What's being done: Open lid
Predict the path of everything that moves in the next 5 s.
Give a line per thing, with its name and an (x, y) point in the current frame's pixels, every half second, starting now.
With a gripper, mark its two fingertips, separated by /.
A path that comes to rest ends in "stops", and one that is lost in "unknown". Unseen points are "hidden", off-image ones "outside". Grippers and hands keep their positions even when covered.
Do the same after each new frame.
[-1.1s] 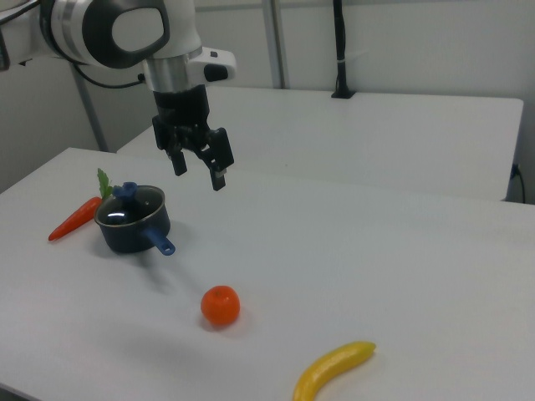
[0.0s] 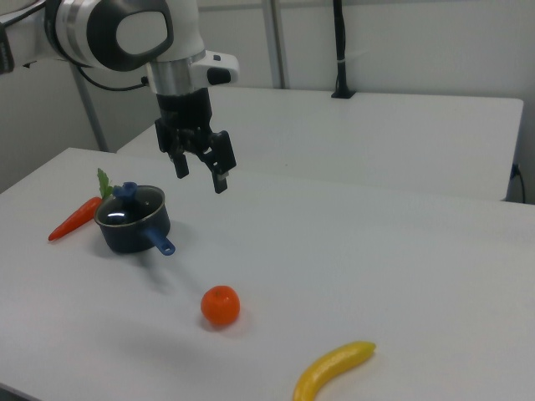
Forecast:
gripper: (220, 189)/(185, 176) (219, 188)/(185, 175) (208, 189)/(175, 177) (175, 178)/(145, 165) (158, 183)/(132, 170) (150, 190)/(130, 176) (142, 200)/(125, 185) (141, 191)/(123, 175) (132, 198)/(114, 183) (130, 197)/(116, 185) (129, 195)/(117, 185)

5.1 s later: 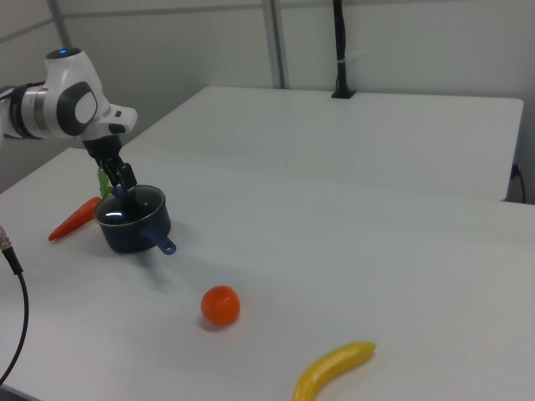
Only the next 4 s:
glass lid with blue knob: (130, 205) (130, 205) (136, 203) (160, 191) (198, 193) (266, 231) (286, 250) (287, 259) (286, 261)
gripper: (130, 196)/(116, 185) (132, 198)/(115, 184) (129, 197)/(117, 188) (131, 181)/(120, 171) (201, 183)/(189, 172) (278, 223)/(265, 210) (288, 251)/(275, 238) (289, 253)/(273, 238) (292, 240)/(271, 222)

